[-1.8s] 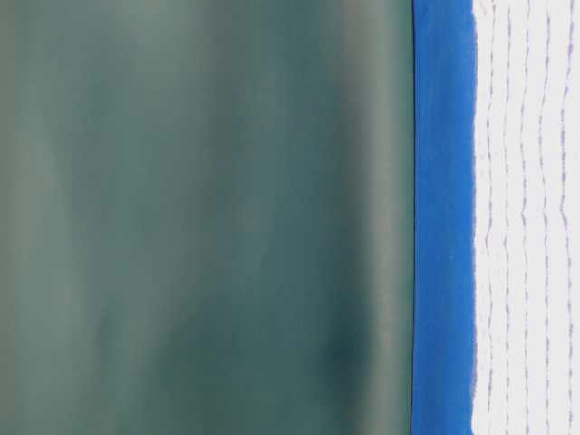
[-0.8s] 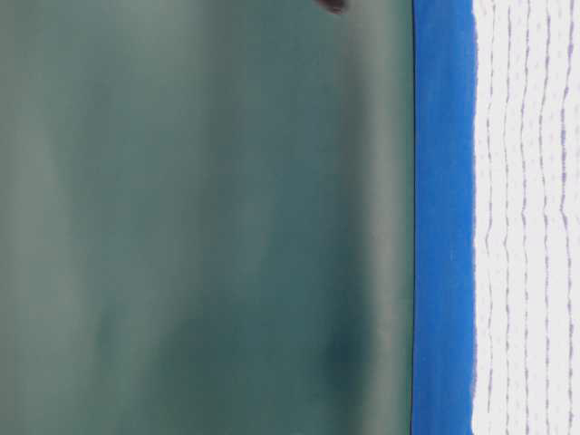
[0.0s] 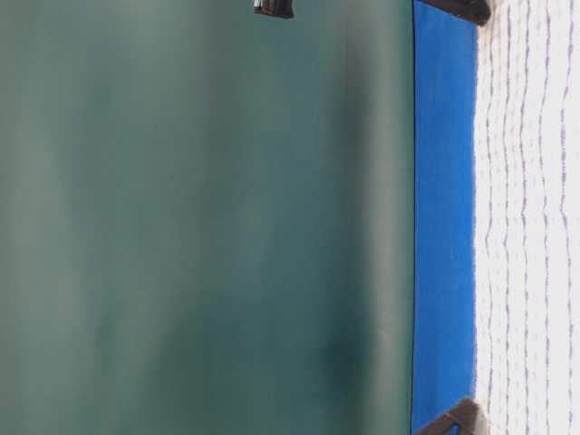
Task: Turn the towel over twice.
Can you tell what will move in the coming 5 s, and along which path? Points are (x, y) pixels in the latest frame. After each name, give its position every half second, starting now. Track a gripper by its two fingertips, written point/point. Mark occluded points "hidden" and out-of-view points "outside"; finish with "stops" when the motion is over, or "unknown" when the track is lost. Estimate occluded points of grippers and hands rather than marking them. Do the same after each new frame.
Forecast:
blue-striped white towel: (529, 217) (523, 216) (498, 215) (390, 210) (294, 204) (380, 209) (466, 215) (510, 214) (522, 214) stops
left gripper: (468, 400)/(477, 407) (458, 405)/(465, 410) (411, 404)/(416, 409) (223, 386)/(229, 391) (122, 384)/(130, 389) outside outside outside outside outside outside
right gripper: (482, 24)/(489, 15) (462, 24)/(469, 17) (415, 24)/(421, 18) (259, 17)/(264, 13) (141, 4)/(148, 0) outside outside outside outside outside outside

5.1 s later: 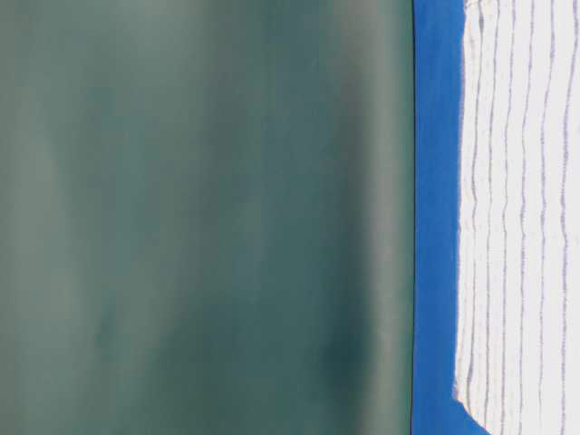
blue-striped white towel: (522, 214) (522, 214) (522, 214) (522, 214) (522, 214) (522, 214) (522, 214) (501, 216) (437, 210) (356, 201) (323, 200)
left gripper: outside outside outside outside outside (442, 371)/(450, 378) (452, 367)/(459, 373) (410, 372)/(416, 377) (319, 370)/(325, 374) (222, 367)/(229, 371) (198, 376)/(205, 381)
right gripper: outside outside outside outside (372, 7)/(380, 2) (453, 26)/(460, 19) (464, 27)/(470, 19) (412, 38)/(419, 31) (313, 39)/(319, 32) (211, 28)/(217, 21) (185, 19)/(191, 13)

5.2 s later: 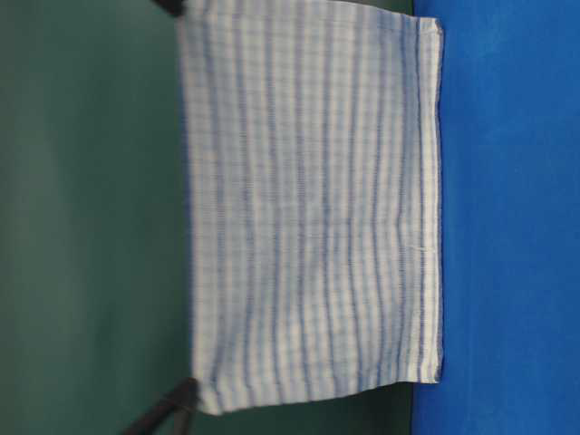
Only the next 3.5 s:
blue-striped white towel: (313, 199) (458, 214) (518, 218) stops

